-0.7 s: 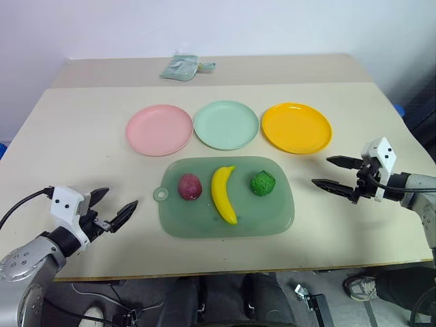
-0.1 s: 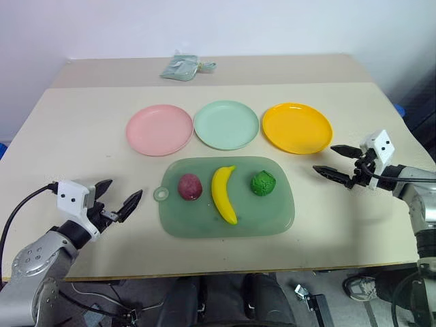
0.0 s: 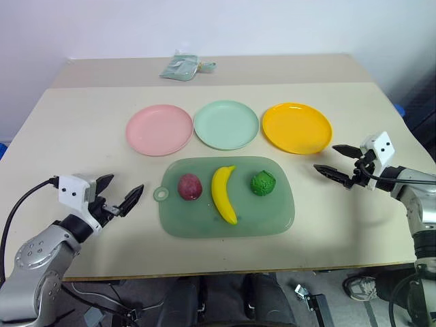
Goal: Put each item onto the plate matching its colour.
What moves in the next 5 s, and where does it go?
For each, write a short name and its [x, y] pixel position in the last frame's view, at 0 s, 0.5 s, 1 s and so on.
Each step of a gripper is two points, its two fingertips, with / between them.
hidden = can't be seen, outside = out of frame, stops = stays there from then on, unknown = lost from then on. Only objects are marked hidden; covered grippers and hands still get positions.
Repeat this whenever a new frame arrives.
dark purple round fruit: [190, 187] [192, 186] [193, 185] [166, 130] [152, 126] [154, 131] [156, 134] stops
yellow banana: [221, 194] [223, 194] [225, 194] [225, 194] [225, 194] [225, 194] [225, 194] [215, 178] [214, 151] [246, 142] [278, 134]
left gripper: [114, 174]/[144, 185] [151, 175]/[173, 190] [187, 175]/[202, 196] [159, 125]/[177, 135] [145, 120]/[162, 124] [153, 153]/[171, 168] [161, 177]/[179, 203] [160, 179]/[179, 203] [166, 180]/[185, 205] [178, 182]/[197, 208] [191, 183]/[208, 212]
right gripper: [332, 146]/[313, 165] [308, 160]/[292, 185] [284, 174]/[270, 206] [275, 165]/[260, 195] [270, 158]/[252, 186] [250, 157]/[229, 184] [230, 162]/[211, 188] [215, 159]/[204, 184] [215, 148]/[205, 173] [236, 156]/[226, 183] [256, 164]/[247, 192]

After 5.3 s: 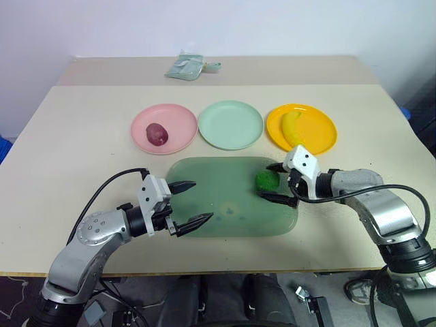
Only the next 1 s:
green toy cabbage: [267, 181] [243, 157] [219, 133]
left gripper: [197, 183]/[214, 213] [176, 174]/[197, 198] [154, 165]/[181, 184]
right gripper: [266, 167]/[258, 194] [252, 142]/[240, 162] [238, 118]/[221, 130]

